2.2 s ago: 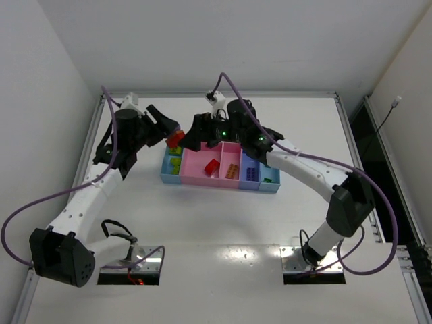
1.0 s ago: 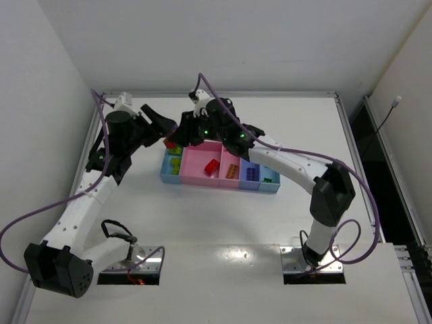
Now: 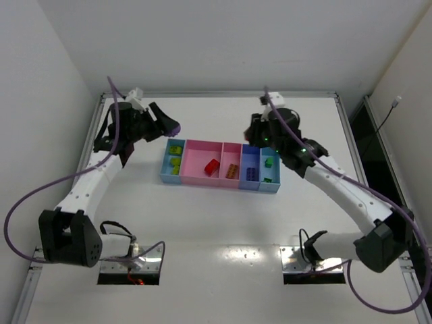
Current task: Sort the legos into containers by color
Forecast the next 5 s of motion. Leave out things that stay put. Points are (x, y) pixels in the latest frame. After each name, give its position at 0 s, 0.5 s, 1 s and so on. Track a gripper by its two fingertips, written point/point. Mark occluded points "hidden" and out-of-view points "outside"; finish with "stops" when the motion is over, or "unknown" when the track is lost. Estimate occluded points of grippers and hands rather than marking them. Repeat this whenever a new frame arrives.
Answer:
round purple lego piece: (172, 130) (229, 149) (239, 164) (252, 168) (252, 168) (251, 169) (250, 163) stops
flat orange lego plate: hidden hidden (296, 132) (294, 134) (294, 134) (292, 136) (276, 145) (266, 146) (257, 146) (253, 147) (252, 148)
red lego brick: (248, 135) (290, 130) (295, 135) (294, 138) (293, 136) (291, 139) (275, 151) (265, 154) (257, 154) (254, 154) (253, 155)
robot's left gripper: (166, 129)/(178, 123) (228, 141)/(235, 147) (243, 158)/(245, 168) (254, 161)/(255, 172) (254, 156)/(257, 167) (254, 152)/(258, 166) (248, 143)/(251, 155) (235, 138)/(234, 146) (241, 140)/(237, 147) (250, 141)/(246, 146) (254, 143)/(249, 147)
robot's right gripper: (247, 133)/(255, 131) (290, 126)/(299, 126) (297, 130)/(305, 131) (295, 133)/(303, 134) (295, 132)/(302, 133) (293, 134)/(300, 135) (277, 143)/(282, 142) (268, 151)/(269, 148) (259, 149)/(259, 146) (256, 150)/(255, 147) (254, 150)/(253, 147)

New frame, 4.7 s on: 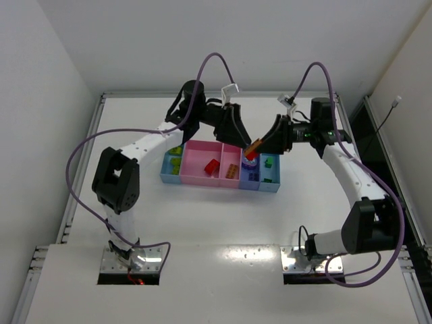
flat orange lego plate: (252, 147) (252, 148) (251, 148) (251, 147) (249, 146) (247, 144) (244, 142) (242, 139) (240, 137) (237, 131) (231, 136)
red lego brick: (253, 155) (252, 155) (252, 155) (251, 155) (250, 153) (248, 151) (245, 149) (243, 147) (243, 148) (243, 154) (250, 152)
robot's left gripper: (251, 142)/(247, 146) (254, 143)/(249, 146) (253, 134)/(253, 139) (243, 141)/(245, 148) (239, 138)/(241, 146) (241, 131)/(240, 140) (244, 134)/(242, 142) (244, 137)/(243, 142) (244, 137)/(244, 140) (243, 136)/(243, 139) (234, 126)/(235, 128)
robot's right gripper: (255, 150)/(254, 146) (254, 150)/(253, 147) (254, 148)/(254, 146) (253, 149)/(253, 146) (253, 150)/(253, 147) (250, 146)/(249, 143) (246, 144)/(246, 141) (244, 143)/(243, 139) (243, 142)/(243, 139) (245, 146)/(245, 142) (248, 158)/(249, 154)

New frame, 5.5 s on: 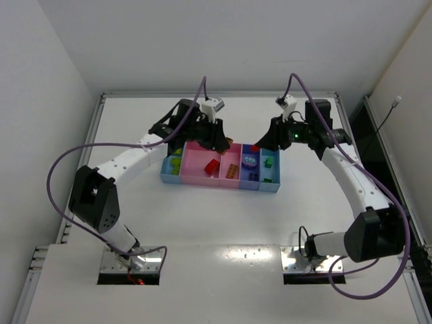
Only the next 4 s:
flat orange lego plate: (226, 145) (224, 150) (227, 158) (229, 164) stops
red lego brick: (257, 147) (266, 137) (269, 134) (260, 135) (242, 138) (213, 150) (201, 160) (200, 167) (200, 168)
robot's left gripper: (223, 143)/(229, 145) (222, 147)/(228, 147) (226, 156)/(233, 155) (223, 151)/(240, 152) (174, 87)/(195, 85) (154, 108)/(173, 104) (147, 111)/(166, 107) (142, 111)/(162, 107) (144, 120)/(163, 116)
robot's right gripper: (258, 144)/(263, 141) (269, 131)/(276, 130) (270, 131)/(277, 130) (269, 132)/(276, 131) (247, 135)/(253, 132) (207, 149)/(211, 146) (199, 154)/(204, 151) (196, 157)/(207, 148) (235, 116)/(252, 107)

